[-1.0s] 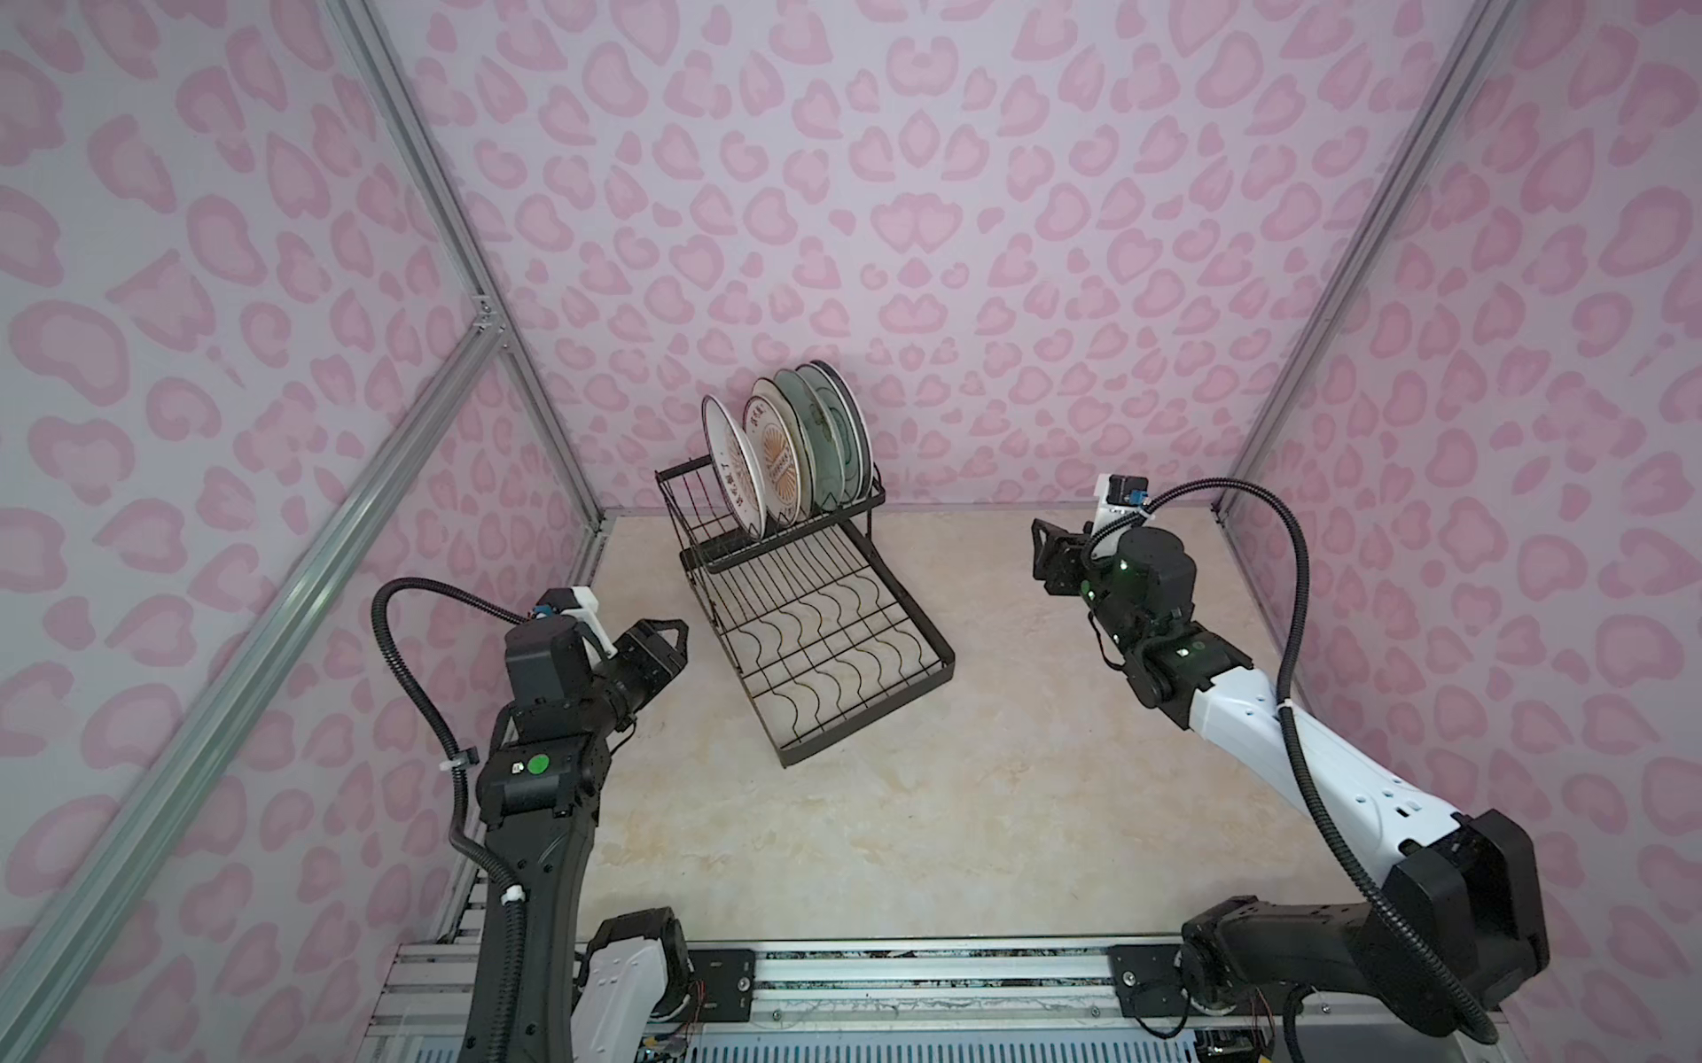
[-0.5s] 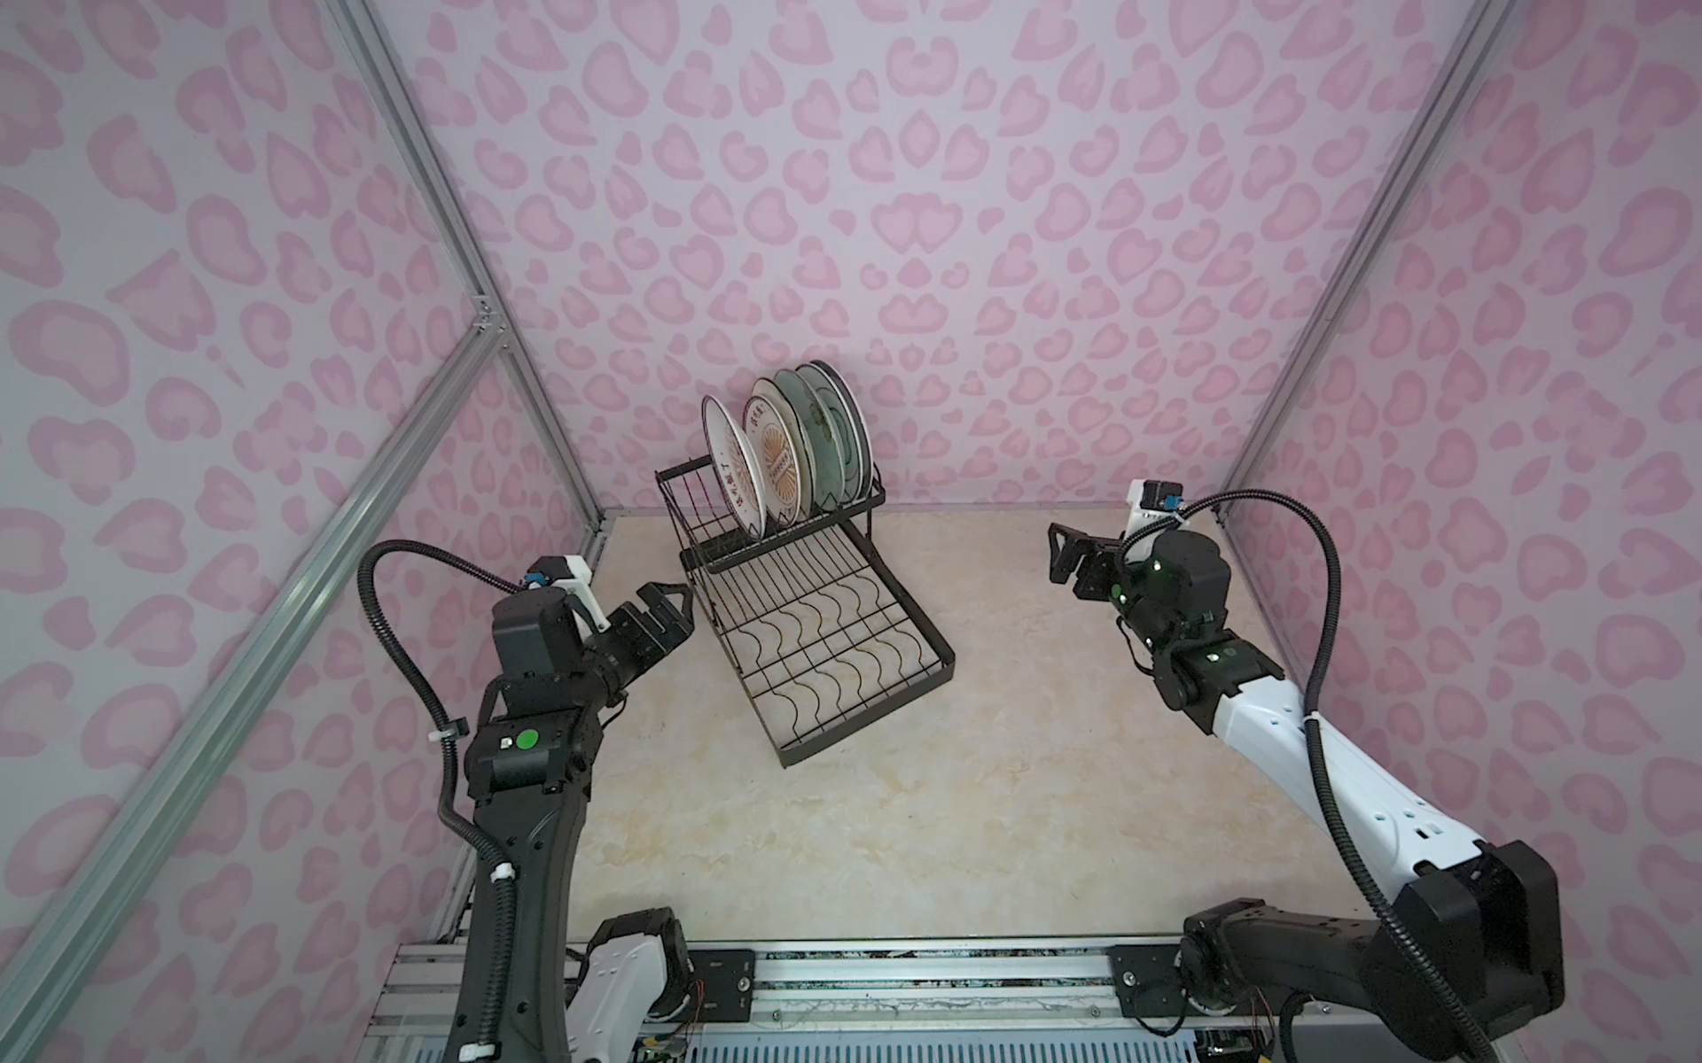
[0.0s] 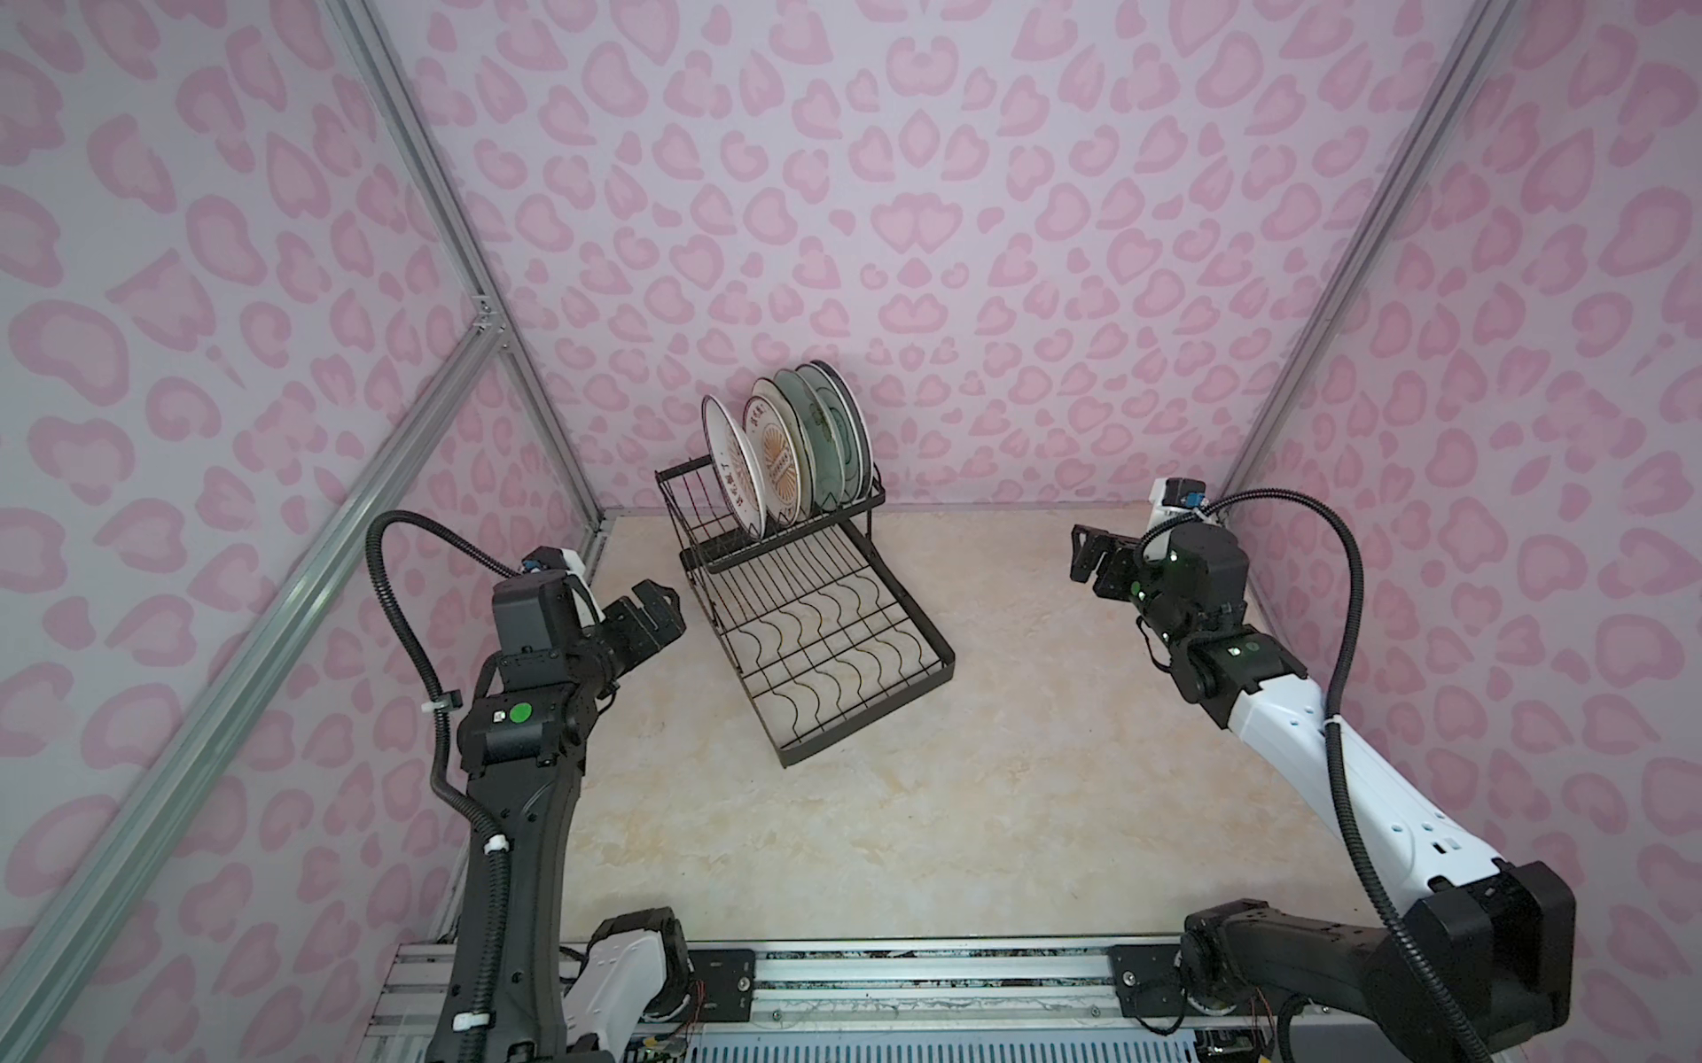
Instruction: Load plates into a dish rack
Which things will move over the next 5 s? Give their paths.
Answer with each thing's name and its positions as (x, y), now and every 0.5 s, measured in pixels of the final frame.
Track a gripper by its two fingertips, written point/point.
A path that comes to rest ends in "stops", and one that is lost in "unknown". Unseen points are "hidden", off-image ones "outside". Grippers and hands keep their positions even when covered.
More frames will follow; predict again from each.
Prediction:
robot's left gripper: (616, 634)/(674, 595) (561, 647)/(634, 614) (593, 679)/(657, 648) (627, 667)/(691, 651) (652, 646)/(714, 639) stops
robot's right gripper: (1078, 529)/(1145, 542) (1159, 565)/(1224, 590) (1167, 582)/(1232, 603) (1168, 586)/(1236, 604) (1165, 594)/(1235, 608) (1153, 611)/(1221, 622) (1135, 628)/(1201, 632) (1123, 662)/(1186, 665) (1107, 635)/(1172, 636) stops

